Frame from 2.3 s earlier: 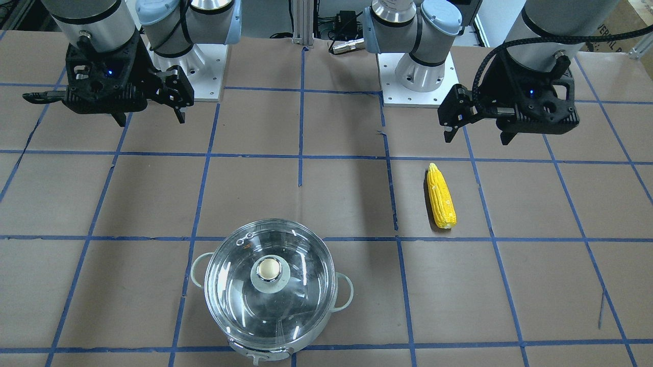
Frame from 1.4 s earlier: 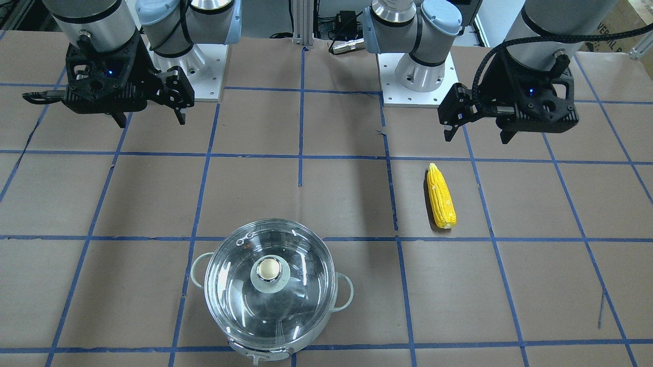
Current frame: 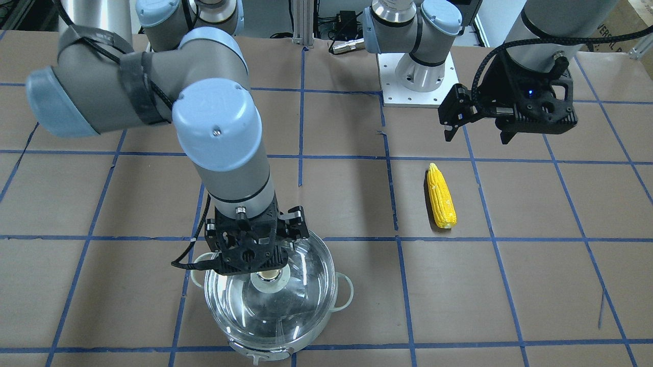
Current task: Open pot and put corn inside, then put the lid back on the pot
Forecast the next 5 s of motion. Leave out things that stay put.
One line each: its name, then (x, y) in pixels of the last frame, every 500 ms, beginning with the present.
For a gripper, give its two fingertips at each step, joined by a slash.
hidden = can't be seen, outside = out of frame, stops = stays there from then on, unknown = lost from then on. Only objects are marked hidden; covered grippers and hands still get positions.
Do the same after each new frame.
glass pot lid: (269, 281) (269, 281) (269, 281) (269, 281) (269, 281) (268, 279) (256, 271) (213, 265) (160, 262) (114, 261) (116, 265)
robot's left gripper: (500, 140)/(449, 138) (500, 141)/(449, 138) (501, 141)/(450, 139) (501, 142)/(450, 139) (501, 141)/(450, 139) (506, 141)/(455, 139) (524, 146)/(475, 142) (503, 159)/(463, 154) (476, 185)/(441, 181) (461, 201)/(428, 198) (451, 208)/(431, 206)
robot's right gripper: (288, 246)/(238, 252) (296, 263)/(248, 270) (291, 267)/(245, 274) (291, 271)/(248, 278) (284, 274)/(255, 278) (283, 274)/(257, 279) (253, 248)/(220, 254) (156, 240)/(116, 246) (139, 242)/(100, 246) (125, 250)/(87, 254) (126, 257)/(89, 260)

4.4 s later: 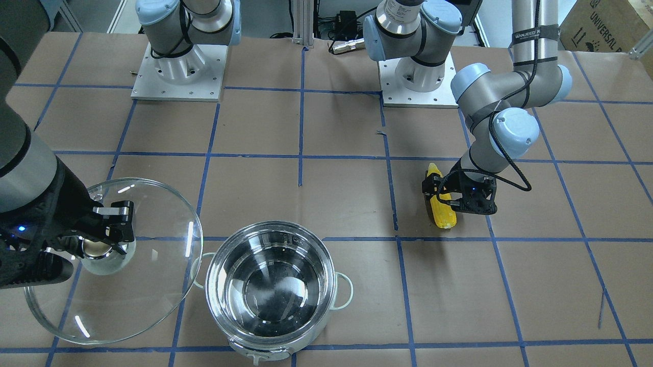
glass pot lid: (114, 260) (115, 264) (117, 267) (118, 266) (118, 266) (118, 265) (119, 265) (126, 265) (155, 269) (202, 276) (249, 282)
yellow corn cob: (441, 197) (443, 200) (436, 207) (405, 223) (363, 247) (313, 277) (275, 297) (266, 295) stops
robot's left gripper: (462, 200)/(429, 196) (453, 207)/(429, 205) (445, 215)/(433, 214) (415, 233)/(402, 233) (342, 270)/(327, 269) (294, 290)/(281, 289) (302, 288)/(261, 285) (350, 272)/(298, 270) (441, 220)/(387, 218) (490, 157)/(441, 154) (496, 137)/(446, 135)
robot's right gripper: (126, 249)/(88, 252) (126, 257)/(88, 260) (128, 256)/(90, 259) (130, 256)/(92, 259) (130, 256)/(92, 259) (129, 254)/(91, 257) (129, 254)/(91, 258) (131, 255)/(93, 258) (169, 250)/(133, 255) (257, 259)/(227, 263) (271, 271)/(244, 273)

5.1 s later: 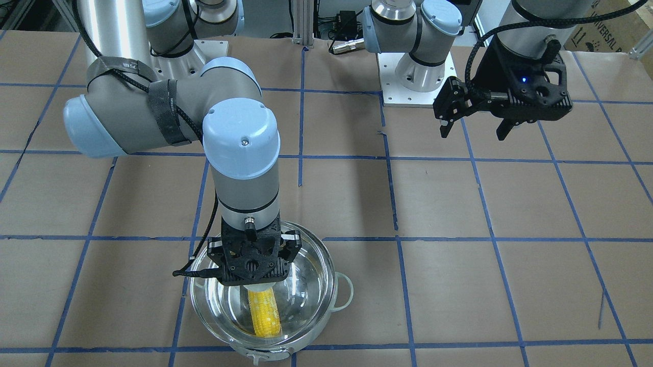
robot's right gripper: (273, 272)/(245, 275) (279, 275)/(252, 277) (285, 276)/(259, 278) (287, 281)/(261, 283) (287, 282)/(260, 284) (285, 279)/(259, 281) (285, 274)/(259, 276) stops

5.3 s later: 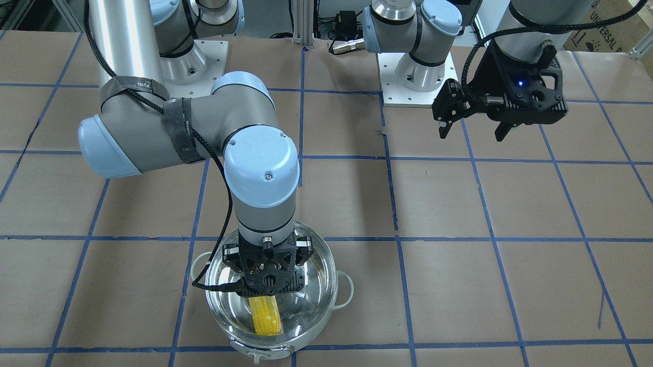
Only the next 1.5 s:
robot's right gripper: (283, 272)/(257, 274) (289, 276)/(244, 279) (254, 280)/(198, 281) (204, 191)/(147, 195)

